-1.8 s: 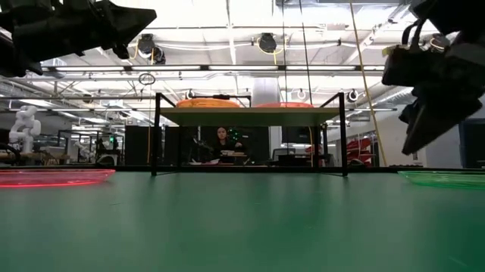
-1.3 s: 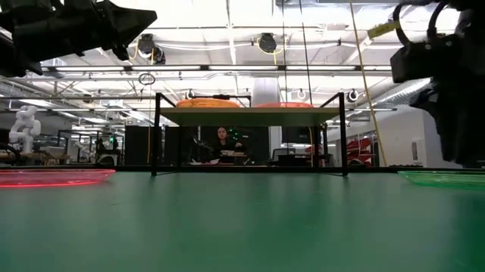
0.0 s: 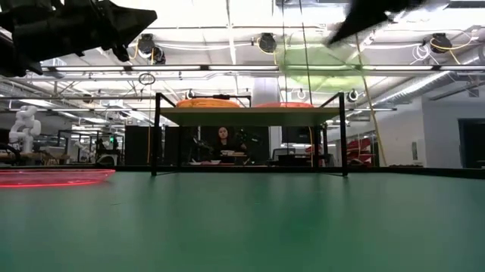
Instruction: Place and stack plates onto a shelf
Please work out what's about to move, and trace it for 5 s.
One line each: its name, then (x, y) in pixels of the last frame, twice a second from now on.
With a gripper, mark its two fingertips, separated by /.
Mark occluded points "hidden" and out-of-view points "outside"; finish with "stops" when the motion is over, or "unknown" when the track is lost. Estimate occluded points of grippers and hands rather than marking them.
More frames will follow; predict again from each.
translucent green plate: (321, 59) (305, 73) (288, 87) (282, 96) (284, 102) stops
robot's left gripper: (156, 13)/(156, 13) (155, 11)/(155, 11) (155, 11)/(155, 11) (156, 13)/(156, 12) (176, 50)/(176, 50) (140, 111)/(138, 111) (81, 144)/(75, 142) (29, 178)/(17, 181) (32, 169)/(20, 172) (32, 168)/(23, 172) (29, 183)/(20, 188)
robot's right gripper: (323, 48)/(323, 48) (280, 68)/(280, 68) (273, 77)/(273, 77) (272, 78)/(275, 76) (314, 39)/(315, 44) (344, 22)/(341, 29) (341, 12)/(338, 20) (341, 11)/(338, 21) (341, 20)/(338, 30) outside/(353, 2) outside

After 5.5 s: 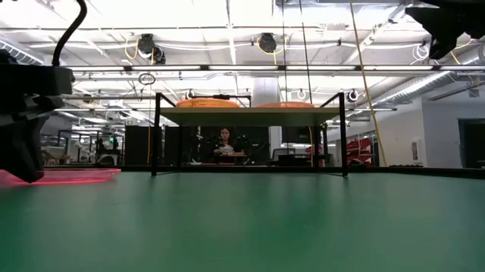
translucent pink plate: (55, 176) (121, 120) (207, 64) (261, 54) (283, 61) (282, 79) (283, 86) (285, 94) (286, 105) stops
robot's left gripper: (38, 181)/(32, 184) (77, 142)/(76, 142) (193, 57)/(193, 57) (249, 45)/(249, 45) (275, 60)/(275, 61) (277, 75)/(277, 75) (283, 81)/(283, 81) (281, 85)/(281, 85) (278, 84)/(279, 87) (223, 34)/(223, 35) (171, 6)/(171, 6)

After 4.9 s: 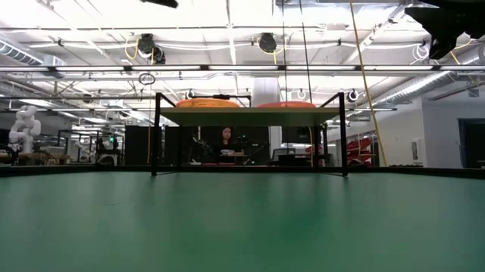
robot's left gripper: (179, 7)/(179, 7) (146, 12)/(146, 12) (138, 11)/(138, 11) (134, 9)/(134, 9) outside (97, 7)/(97, 7) (104, 33)/(104, 33) (104, 47)/(104, 47) stops
robot's right gripper: (415, 1)/(405, 14) outside/(406, 14) outside (399, 38)/(387, 47) (385, 34)/(376, 42) (396, 37)/(387, 44) (408, 26)/(395, 33) (404, 32)/(391, 40) (405, 46)/(392, 50) stops

